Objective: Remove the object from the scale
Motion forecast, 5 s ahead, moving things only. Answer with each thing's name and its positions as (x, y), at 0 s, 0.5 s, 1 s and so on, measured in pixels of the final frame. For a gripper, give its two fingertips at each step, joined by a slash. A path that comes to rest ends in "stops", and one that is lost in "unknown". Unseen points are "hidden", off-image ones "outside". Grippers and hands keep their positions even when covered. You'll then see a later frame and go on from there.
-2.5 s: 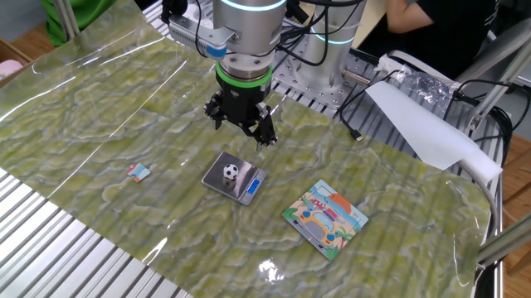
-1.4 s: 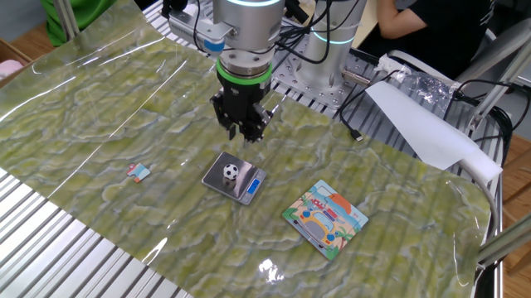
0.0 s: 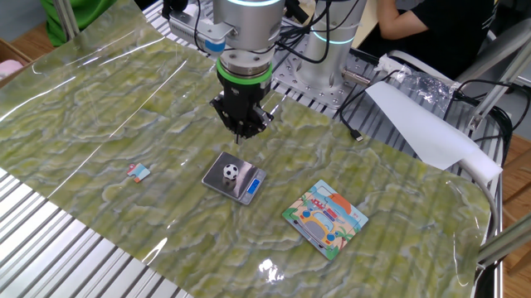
gripper: (240, 142)/(240, 142) (239, 142)/(239, 142) (240, 144)/(233, 140) (240, 147)/(232, 141) (243, 153)/(229, 144) (243, 153)/(228, 145) (243, 157)/(224, 146) (244, 161)/(222, 148) (244, 165)/(222, 153) (244, 167)/(222, 155) (241, 168)/(220, 157)

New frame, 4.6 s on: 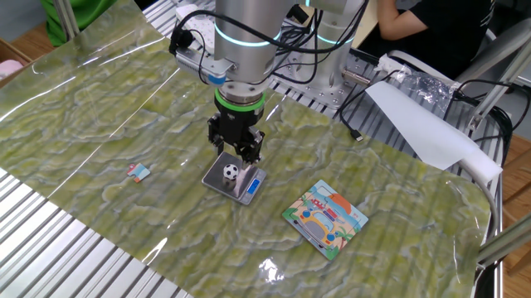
gripper: (243, 168)/(221, 156) (241, 168)/(219, 157) (241, 169)/(219, 158) (240, 171)/(218, 159) (239, 172)/(218, 161) (239, 174)/(217, 163) (239, 174)/(218, 163) (239, 175)/(218, 164) (237, 175)/(219, 166) stops

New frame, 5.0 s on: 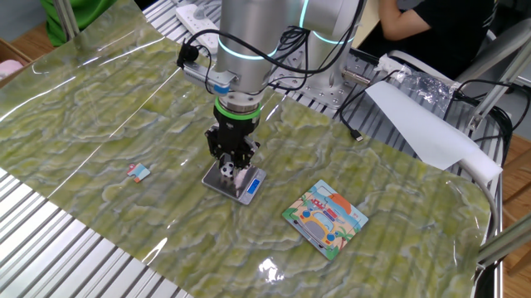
small black and white soccer ball: (227, 169) (229, 165) (229, 160) (225, 155) (221, 152) (220, 151) (222, 152) (229, 155) (242, 159) (258, 162) (270, 166)
gripper: (233, 173)/(222, 168) (234, 171)/(223, 166) (235, 165)/(224, 159) (230, 159)/(219, 154) (227, 155)/(215, 149) (226, 156)/(215, 150) (227, 156)/(216, 150) (238, 161)/(226, 155) (252, 165)/(241, 159) (265, 168)/(254, 161) (278, 171)/(267, 164)

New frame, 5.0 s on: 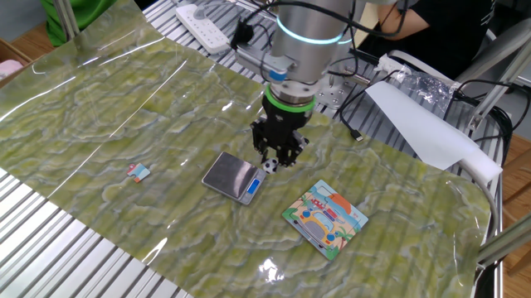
small black and white soccer ball: (270, 166) (272, 170) (273, 178) stops
gripper: (278, 171)/(267, 164) (280, 176)/(269, 169) (281, 183)/(270, 176) stops

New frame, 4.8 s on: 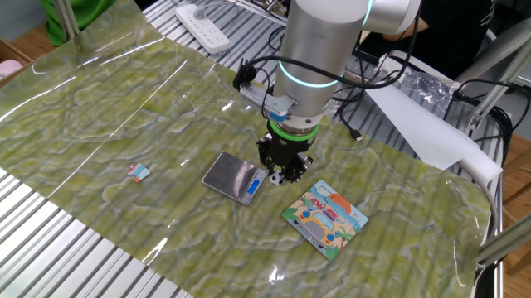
small black and white soccer ball: (276, 177) (276, 177) (276, 178) (276, 181) (275, 185) (274, 190) (273, 192) stops
gripper: (284, 183)/(273, 176) (284, 183)/(273, 176) (284, 184)/(273, 177) (283, 186)/(272, 179) (282, 191)/(271, 184) (281, 195)/(270, 189) (280, 198)/(269, 191) stops

